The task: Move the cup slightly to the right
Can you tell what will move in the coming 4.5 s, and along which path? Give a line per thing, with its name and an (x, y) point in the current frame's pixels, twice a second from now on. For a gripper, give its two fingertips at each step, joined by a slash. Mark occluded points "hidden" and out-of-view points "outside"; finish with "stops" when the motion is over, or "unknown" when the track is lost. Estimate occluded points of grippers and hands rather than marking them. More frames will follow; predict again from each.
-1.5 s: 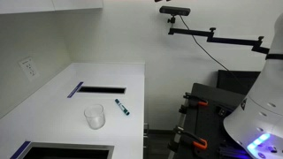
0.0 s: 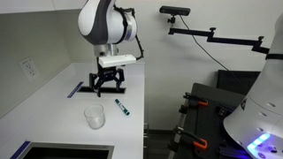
clear glass cup: (95, 117) (95, 117) (94, 118) (92, 120) (95, 110) (99, 98) stops
gripper: (117, 90)/(100, 96) (108, 100)/(93, 105) (104, 109)/(99, 111) (101, 114)/(100, 114) (102, 103)/(101, 103) (108, 92)/(107, 92) (109, 91)/(108, 91) (108, 93)/(107, 93) (110, 88)/(101, 91) (110, 76)/(94, 79)

